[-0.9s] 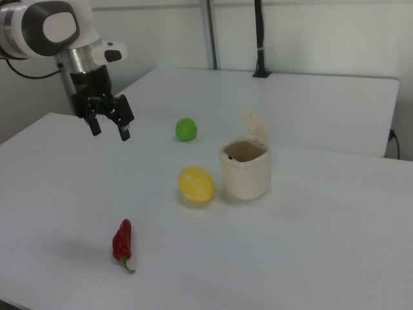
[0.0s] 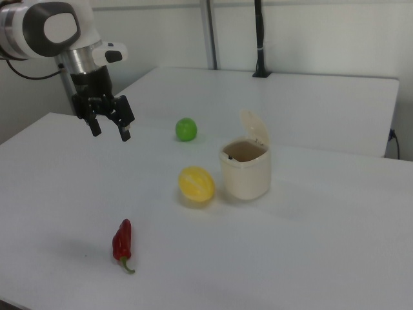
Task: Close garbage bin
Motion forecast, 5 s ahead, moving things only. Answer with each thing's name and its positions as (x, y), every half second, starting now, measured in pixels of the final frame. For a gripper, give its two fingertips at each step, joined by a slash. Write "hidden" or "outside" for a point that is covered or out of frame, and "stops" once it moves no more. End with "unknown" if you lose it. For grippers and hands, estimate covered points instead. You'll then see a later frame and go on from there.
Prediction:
cream garbage bin lid: (255, 128) (255, 128) (255, 128) (255, 128) (255, 128) (255, 128) (255, 128) (255, 128) (254, 128) (251, 130) (248, 134)
gripper: (127, 139)/(101, 135) (127, 140)/(102, 137) (116, 143)/(115, 142) (121, 139)/(121, 139) (163, 132)/(163, 131) (207, 108)/(207, 108) (237, 93)/(237, 93) (252, 94)/(251, 93) (259, 108)/(259, 108) (254, 114)/(254, 114) (245, 131)/(244, 131)

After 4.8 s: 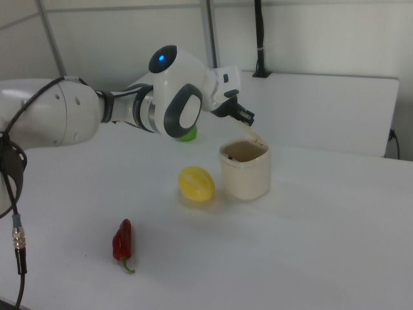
cream garbage bin lid: (248, 130) (247, 137) (246, 144) (245, 149) stops
gripper: (251, 123)/(251, 122) (237, 141)/(237, 141) (236, 149)/(236, 149) (236, 153)/(236, 153) (236, 153)/(236, 153) (236, 151)/(236, 151) (213, 134)/(212, 134) (150, 128)/(150, 128) (123, 133)/(121, 133) (131, 133)/(109, 130) (135, 131)/(109, 127)

